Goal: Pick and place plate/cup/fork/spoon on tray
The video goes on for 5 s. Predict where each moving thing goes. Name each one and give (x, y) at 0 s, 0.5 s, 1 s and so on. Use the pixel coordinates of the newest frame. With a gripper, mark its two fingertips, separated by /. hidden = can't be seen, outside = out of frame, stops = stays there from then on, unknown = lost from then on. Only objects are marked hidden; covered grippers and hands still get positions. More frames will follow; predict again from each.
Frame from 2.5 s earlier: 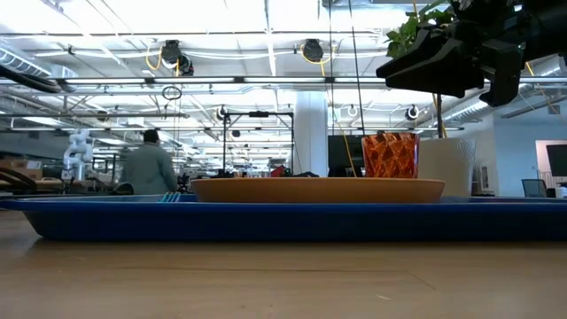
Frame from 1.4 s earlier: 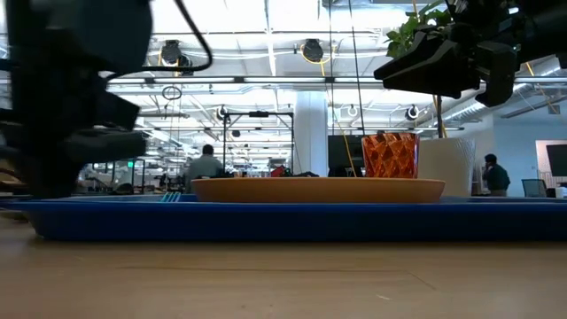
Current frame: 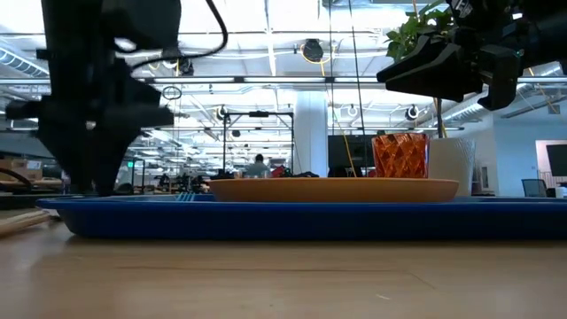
metal spoon with wooden handle: (22, 221) (22, 221) (22, 221) (22, 221) (22, 221) (25, 219) (23, 208) (70, 172) (152, 164) (205, 174) (202, 192)
robot's left gripper: (84, 191)/(103, 195) (41, 175)/(67, 173) (13, 214)/(41, 217) (38, 194)/(66, 194) (29, 227)/(59, 231) (29, 233)/(39, 236) (15, 222)/(20, 223) (97, 169)/(101, 168) (219, 145)/(222, 143) (221, 180)/(225, 179) (208, 193)/(213, 191)

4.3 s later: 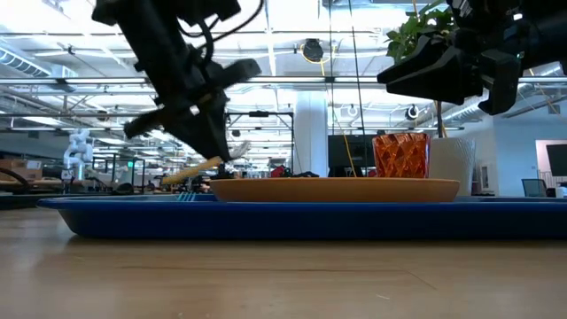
orange plate: (334, 191) (335, 191) (336, 191) (344, 191) (344, 191) (350, 189) (354, 189) (358, 190) stops
metal spoon with wooden handle: (206, 165) (203, 187) (199, 193) (213, 201) (219, 203) stops
robot's left gripper: (221, 163)/(225, 161) (214, 191)/(219, 189) (205, 194)/(211, 193) (199, 214)/(205, 212) (199, 213)/(215, 209) (202, 208)/(226, 200) (205, 187)/(227, 178) (240, 125)/(254, 118) (258, 31)/(266, 30) (254, 5)/(255, 1) (237, 36)/(240, 32)
robot's right gripper: (385, 87)/(377, 79) (383, 81)/(375, 72) (378, 87)/(370, 79) (388, 103)/(376, 95) (389, 105)/(376, 98) (389, 106)/(377, 98) (391, 110)/(379, 104) (384, 83)/(373, 84) (338, 90)/(336, 90) (275, 84)/(278, 89) (238, 149)/(242, 152)

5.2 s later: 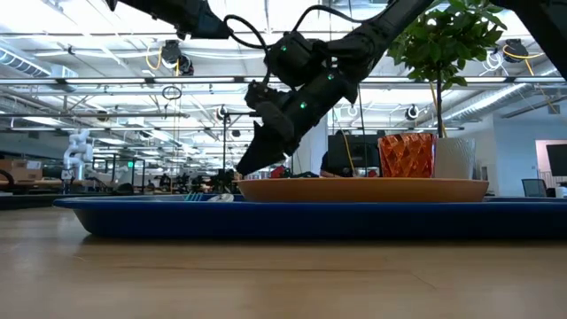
robot's left gripper: (230, 36)/(234, 33) (230, 30)/(234, 25) (226, 14)/(225, 6) outside stops
robot's right gripper: (237, 170)/(242, 173) (229, 166)/(233, 168) (227, 167)/(229, 167) (218, 161)/(220, 161) (221, 182)/(223, 180) (224, 183)/(225, 179) (224, 188)/(225, 183) (223, 197)/(223, 191) (222, 196)/(221, 189) (222, 196)/(222, 190) (227, 200)/(226, 194)

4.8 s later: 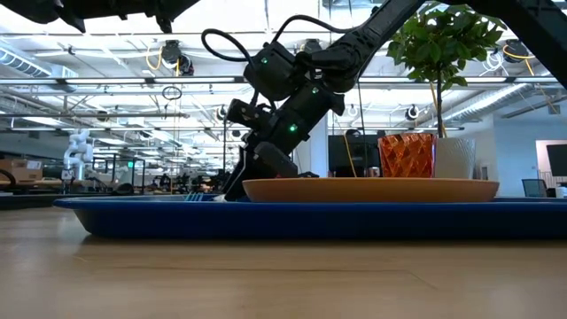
orange plate: (370, 191) (370, 191) (349, 191) (352, 191) (356, 191) (356, 191) stops
metal spoon with wooden handle: (218, 201) (218, 201) (224, 201) (228, 201) (229, 201) (229, 201) (229, 201) (228, 200) (222, 196) (220, 200) (217, 200)
robot's right gripper: (227, 200)/(226, 194) (222, 196)/(222, 189) (225, 196)/(225, 188) (223, 195)/(223, 185) (219, 150)/(221, 141) (230, 174)/(232, 165) (228, 182)/(228, 173) (234, 187)/(234, 179) (231, 197)/(231, 188) (232, 200)/(232, 190) (222, 176)/(224, 167)

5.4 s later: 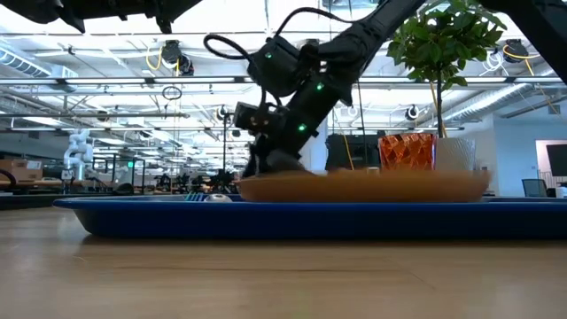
orange plate: (364, 187) (386, 189) (399, 191) (396, 191) (387, 191) stops
robot's left gripper: outside outside outside outside outside outside outside outside (193, 15)/(193, 16) stops
robot's right gripper: (242, 199)/(239, 190) (261, 141)/(258, 135) (351, 183)/(339, 180) (382, 218)/(369, 214) (372, 214)/(361, 208) (346, 146)/(338, 145) (268, 120)/(259, 113) (222, 138)/(208, 129) (231, 184)/(213, 175) (240, 199)/(221, 192) (228, 213)/(209, 203)

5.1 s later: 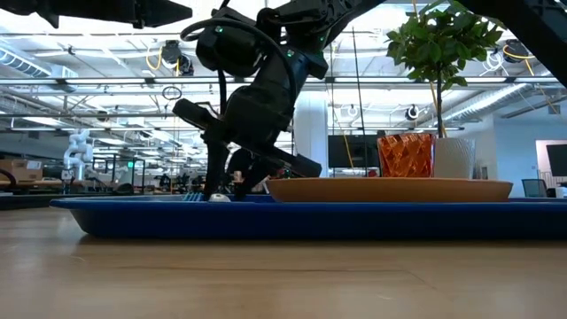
blue tray: (321, 218) (321, 218) (320, 218) (315, 219) (309, 220) (303, 220) stops
blue fork: (190, 198) (190, 198) (190, 198) (187, 198) (183, 199) (178, 199) stops
metal spoon with wooden handle: (217, 200) (217, 200) (214, 200) (214, 200) (211, 200) (206, 200) stops
robot's left gripper: (193, 14)/(193, 13) (193, 14)/(193, 13) (193, 14)/(193, 12) (193, 14)/(193, 12) (193, 14)/(193, 12) (193, 15)/(193, 12) (192, 40)/(193, 40) (200, 117)/(199, 116) (203, 172)/(201, 172) (211, 179)/(210, 177) (213, 183)/(214, 187)
robot's right gripper: (227, 213)/(208, 203) (225, 208)/(205, 198) (223, 206)/(203, 196) (232, 226)/(212, 216) (213, 219)/(199, 210) (205, 210)/(204, 210) (195, 120)/(195, 120) (259, 61)/(259, 61) (317, 26)/(317, 26) (332, 12)/(332, 12) (332, 11)/(332, 11)

